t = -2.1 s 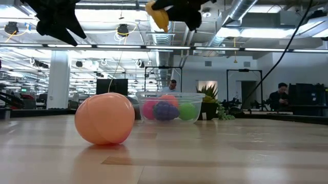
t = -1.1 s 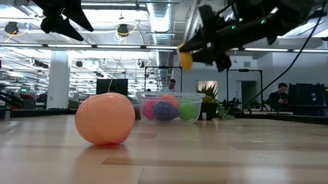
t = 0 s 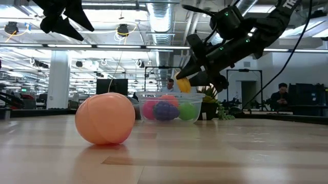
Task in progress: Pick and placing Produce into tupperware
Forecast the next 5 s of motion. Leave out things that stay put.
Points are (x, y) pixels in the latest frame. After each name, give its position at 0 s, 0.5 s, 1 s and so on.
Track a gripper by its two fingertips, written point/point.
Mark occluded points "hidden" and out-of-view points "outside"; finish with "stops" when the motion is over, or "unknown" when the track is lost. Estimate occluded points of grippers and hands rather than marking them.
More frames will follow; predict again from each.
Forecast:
yellow toy banana bunch: (183, 83) (183, 84) (181, 89) (179, 106) stops
robot's left gripper: (84, 40)/(93, 32) (84, 40)/(93, 32) (84, 40)/(93, 31) (84, 40)/(93, 31) (84, 40)/(93, 31) (85, 39)/(94, 30) (91, 46)/(100, 38) (98, 54)/(99, 46) (91, 75)/(85, 67) (97, 81)/(96, 72) (107, 90)/(106, 85)
robot's right gripper: (177, 77)/(183, 84) (177, 78)/(183, 86) (176, 76)/(182, 86) (174, 72)/(181, 83) (169, 55)/(175, 67) (185, 23)/(188, 37) (209, 11)/(211, 25) (226, 8)/(228, 21) (246, 14)/(248, 27) (258, 21)/(259, 33) (268, 19)/(267, 31)

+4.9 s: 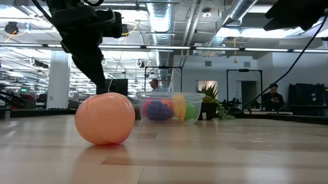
robot's left gripper: (105, 88)/(104, 82) (108, 100)/(110, 96) (111, 102)/(116, 99) (111, 103)/(118, 98) (118, 102)/(127, 95) (115, 126)/(125, 120) (109, 127)/(118, 124) (104, 127)/(111, 127) stops
robot's right gripper: (267, 17)/(265, 29) (271, 26)/(270, 35) (272, 28)/(270, 37) stops

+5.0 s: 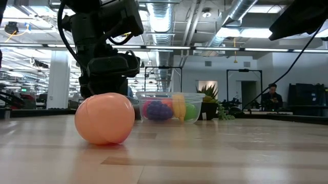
dark green toy pepper: hidden hidden hidden hidden hidden hidden hidden (116, 76) (120, 69) (123, 64) (124, 61)
robot's left gripper: (104, 127)/(110, 128) (104, 127)/(111, 128) (104, 127)/(110, 128) (105, 127)/(110, 128) (105, 127)/(110, 128) (106, 122)/(111, 123) (108, 120)/(112, 120) (121, 98)/(127, 95) (129, 80)/(136, 74) (132, 76)/(138, 69) (134, 73)/(141, 66)

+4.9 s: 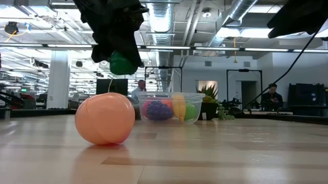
dark green toy pepper: (124, 63) (130, 50) (133, 44) (139, 43) (143, 50) (152, 74) (155, 80) (158, 85) (161, 90) (163, 96) (166, 97)
robot's left gripper: (133, 74)/(140, 67) (140, 61)/(147, 52) (143, 50)/(149, 42) (148, 51)/(155, 44) (150, 56)/(156, 51) (160, 78)/(166, 75) (165, 81)/(171, 78) (167, 89)/(173, 86) (166, 93)/(173, 90) (166, 93)/(174, 90) (163, 81)/(170, 77)
robot's right gripper: (269, 26)/(269, 36) (269, 25)/(269, 36) (267, 25)/(268, 36) (264, 25)/(266, 36) (263, 23)/(265, 35) (262, 21)/(264, 34) (259, 24)/(262, 35) stops

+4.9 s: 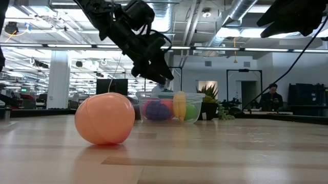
robot's left gripper: (166, 83)/(173, 79) (153, 68)/(157, 62) (141, 57)/(141, 49) (124, 57)/(118, 45) (84, 38)/(48, 10) (93, 38)/(83, 11) (78, 53)/(95, 9) (79, 61)/(104, 30) (105, 50)/(137, 14) (137, 21)/outside (139, 27)/outside
robot's right gripper: (258, 24)/(262, 36) (258, 24)/(262, 36) (255, 27)/(259, 38) (254, 24)/(258, 36) (252, 27)/(259, 41) (256, 25)/(260, 43) (305, 1)/(296, 26) outside/(312, 19) outside/(310, 20) outside/(310, 20) outside/(309, 21)

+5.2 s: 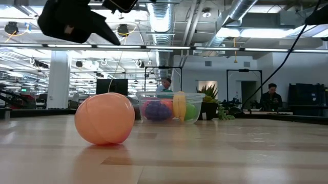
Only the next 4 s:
robot's left gripper: (122, 43)/(153, 4) (93, 66)/(131, 30) (81, 85)/(133, 51) (84, 102)/(140, 78) (92, 106)/(147, 92) (87, 122)/(142, 116) (91, 124)/(144, 117) stops
robot's right gripper: outside/(309, 22) outside/(312, 24) outside/(313, 25) outside/(314, 28) stops

